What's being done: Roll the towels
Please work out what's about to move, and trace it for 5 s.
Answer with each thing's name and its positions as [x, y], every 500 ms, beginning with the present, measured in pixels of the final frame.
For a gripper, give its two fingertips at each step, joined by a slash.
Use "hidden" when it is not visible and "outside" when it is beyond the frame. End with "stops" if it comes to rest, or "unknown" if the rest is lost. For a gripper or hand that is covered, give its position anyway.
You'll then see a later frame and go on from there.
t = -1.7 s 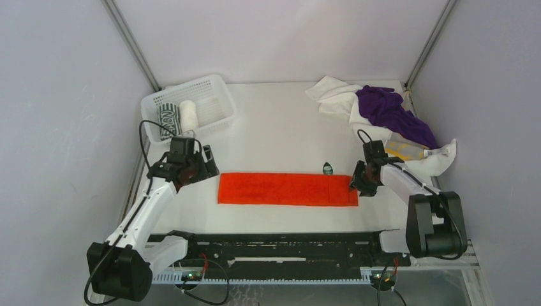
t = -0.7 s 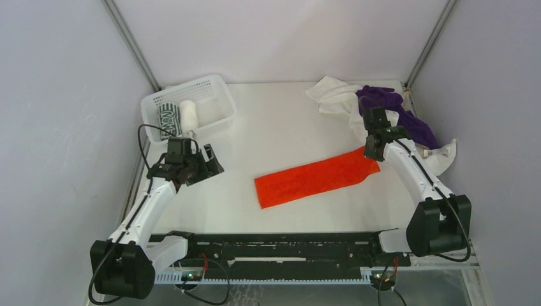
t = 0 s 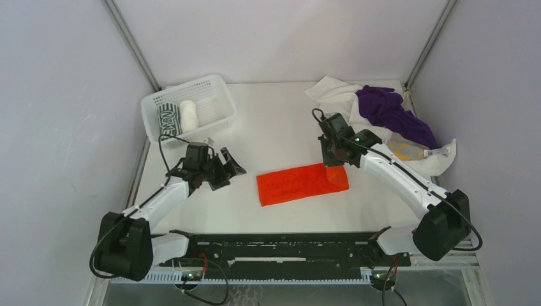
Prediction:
red towel: [303, 183] [296, 186] [290, 189] [287, 192] [285, 194] [285, 194] [284, 194] [285, 191] stops
robot's left gripper: [230, 181]/[245, 172] [248, 186]/[256, 180] [255, 188]/[258, 186] [256, 188]/[259, 186] [257, 189]/[260, 187] [258, 189]/[261, 187] [254, 189]/[261, 184] [236, 192]/[247, 184] [255, 184]/[264, 180] [264, 182]/[274, 180] [262, 186]/[272, 184]
robot's right gripper: [327, 163]/[327, 163] [303, 166]/[303, 166] [282, 178]/[283, 178] [269, 190]/[269, 190] [264, 190]/[264, 190] [260, 188]/[260, 188] [258, 194]/[263, 192] [268, 183]/[275, 180] [302, 180]/[309, 181] [305, 177]/[314, 177] [320, 192]/[331, 193]

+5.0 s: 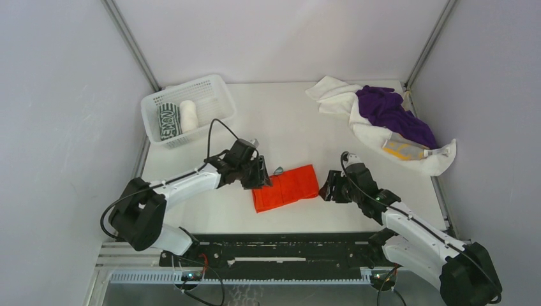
red towel: [286, 188] [286, 188] [286, 188] [286, 189] [287, 189] [283, 187] [279, 184] [279, 184] [278, 184] [273, 183] [274, 183]
robot's left gripper: [262, 186]/[271, 184] [257, 193]/[265, 190] [257, 193]/[265, 190] [258, 193]/[265, 190] [258, 193]/[265, 190] [255, 191]/[263, 187] [249, 183]/[258, 177] [256, 186]/[265, 182] [252, 188]/[260, 183] [247, 176]/[255, 171] [258, 165]/[261, 162]
robot's right gripper: [320, 192]/[331, 193] [315, 193]/[326, 194] [299, 185]/[307, 186] [314, 182]/[322, 186] [302, 164]/[309, 167] [299, 163]/[304, 168] [300, 160]/[303, 165] [292, 178]/[296, 182] [299, 190]/[302, 195] [294, 166]/[297, 170] [294, 165]/[298, 171]

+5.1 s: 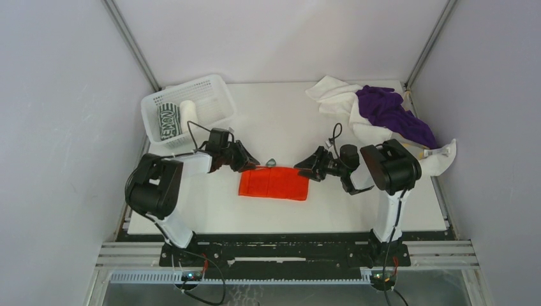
red towel: [274, 183] [269, 190] [267, 193] [269, 189] [274, 185] [275, 182] [276, 181] [276, 179] stops
robot's left gripper: [256, 165]/[258, 163] [259, 158]/[264, 154] [251, 146]/[262, 141] [247, 176]/[253, 174] [277, 160]/[285, 159] [263, 145]/[278, 146] [262, 163]/[275, 163] [277, 162]/[288, 163] [255, 145]/[273, 145] [215, 170]/[235, 162] [223, 196]/[239, 185]
robot's right gripper: [296, 165]/[299, 171] [298, 176]/[302, 182] [286, 185]/[292, 188] [281, 198]/[287, 197] [263, 211]/[270, 208] [268, 190]/[277, 183] [283, 196]/[289, 192] [268, 204]/[274, 200] [262, 195]/[272, 186] [265, 210]/[272, 197] [269, 212]/[275, 199]

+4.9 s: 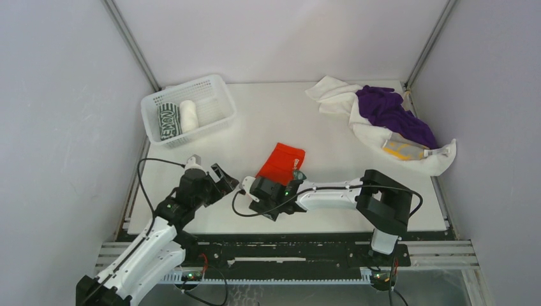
red towel: [276, 175] [276, 175] [273, 182] [273, 181] [273, 181] [273, 183] [271, 182] stops
robot's left gripper: [220, 192]/[236, 181] [227, 199]/[241, 185] [232, 199]/[245, 185] [239, 203]/[251, 190] [245, 199]/[254, 191] [249, 193]/[249, 193] [244, 198]/[244, 198] [243, 197]/[243, 197] [242, 196]/[242, 196] [239, 196]/[239, 196] [230, 190]/[240, 179]
robot's right gripper: [269, 212]/[274, 199] [271, 205]/[273, 201] [267, 208]/[267, 207] [268, 205]/[268, 205] [266, 206]/[267, 206] [263, 209]/[265, 208] [253, 219]/[259, 209] [257, 220]/[261, 210] [260, 215]/[262, 211] [259, 211]/[259, 210] [264, 212]/[264, 212]

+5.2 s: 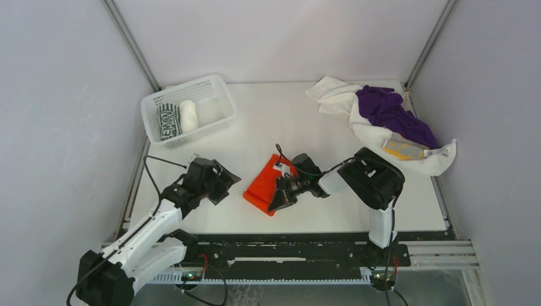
robot's left gripper: [228, 191]/[238, 178] [235, 203]/[243, 191] [243, 204]/[250, 194] [247, 200]/[253, 191] [249, 197]/[254, 191] [237, 200]/[245, 190] [237, 202]/[244, 192] [243, 198]/[248, 191] [246, 193]/[251, 185] [252, 189]/[252, 189] [249, 194]/[249, 194]
robot's right gripper: [268, 210]/[268, 210] [269, 208]/[269, 208] [269, 208]/[269, 208] [269, 207]/[269, 207] [268, 205]/[269, 205] [268, 203]/[268, 203] [267, 203]/[268, 203] [267, 203]/[267, 203] [267, 203]/[267, 203] [268, 203]/[269, 203] [260, 202]/[266, 197]

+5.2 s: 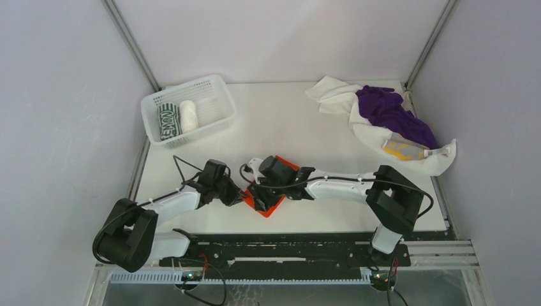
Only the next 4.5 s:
robot's left gripper: [247, 197]/[247, 197] [245, 198]/[245, 198] [234, 200]/[244, 191] [235, 206]/[245, 194] [243, 203]/[252, 192] [249, 202]/[254, 194] [251, 200]/[253, 196] [253, 199]/[256, 195] stops
robot's right gripper: [256, 207]/[263, 200] [256, 211]/[260, 206] [266, 207]/[266, 207] [269, 206]/[269, 206] [268, 206]/[268, 206] [268, 206]/[268, 206] [268, 203]/[271, 203] [265, 205]/[272, 198] [267, 210]/[272, 201] [270, 214]/[273, 205]

